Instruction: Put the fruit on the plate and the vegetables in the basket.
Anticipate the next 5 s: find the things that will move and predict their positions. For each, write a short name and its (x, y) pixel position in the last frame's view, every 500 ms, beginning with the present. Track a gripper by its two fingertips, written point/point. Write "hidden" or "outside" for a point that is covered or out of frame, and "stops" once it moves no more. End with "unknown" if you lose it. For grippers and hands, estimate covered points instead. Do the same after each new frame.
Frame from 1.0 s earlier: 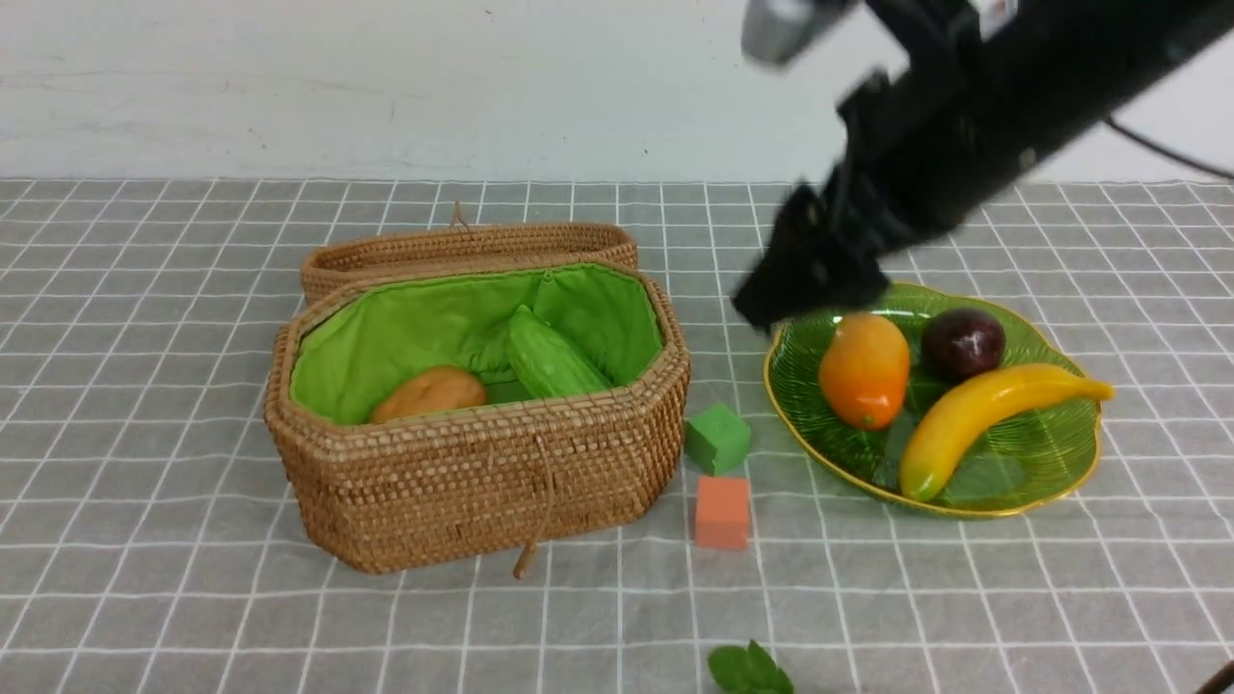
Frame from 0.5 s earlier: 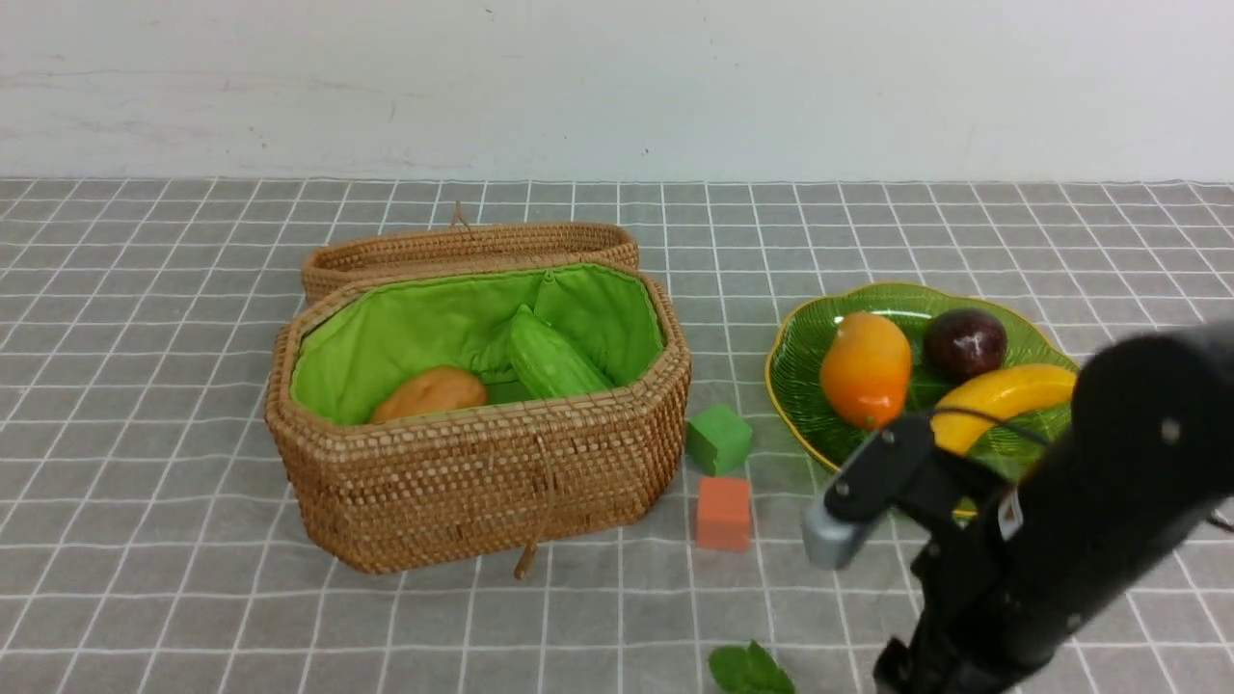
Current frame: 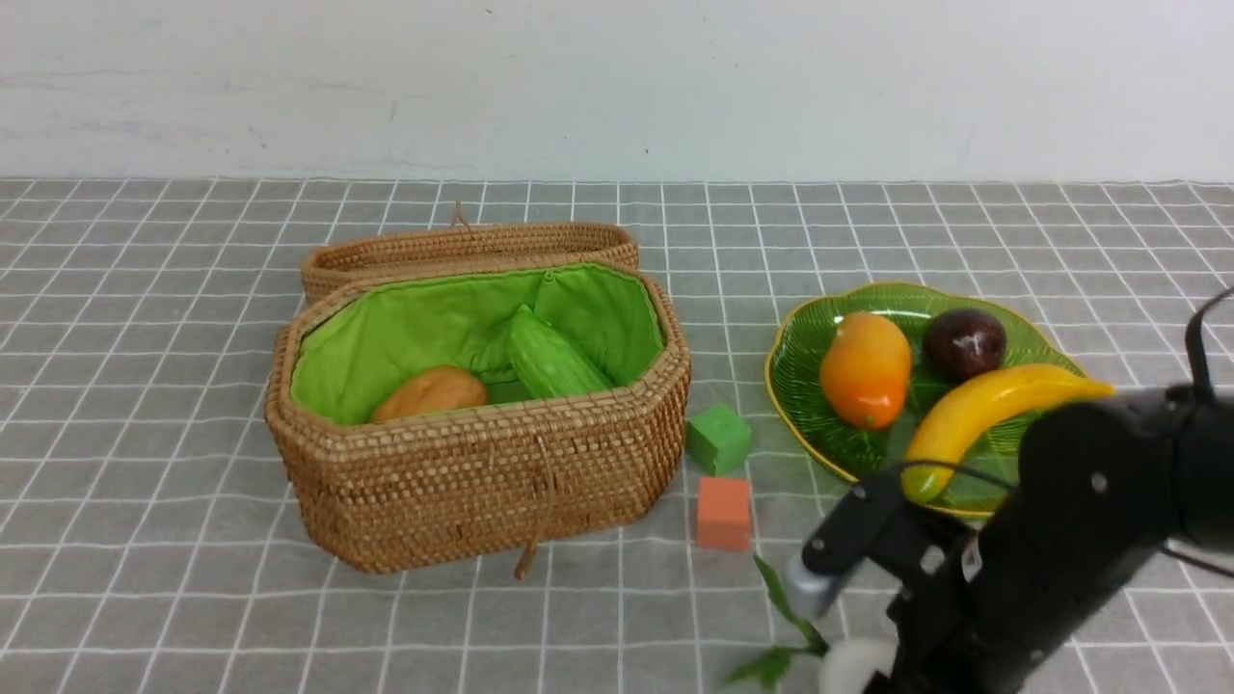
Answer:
white radish with green leaves: (845, 675) (621, 247) (501, 260) (501, 365) stops
robot's right gripper: outside (552, 262)/(603, 219) (449, 281)/(503, 240) (540, 294)/(579, 270) (905, 184)/(905, 184) (985, 148)/(986, 148) outside outside outside stops

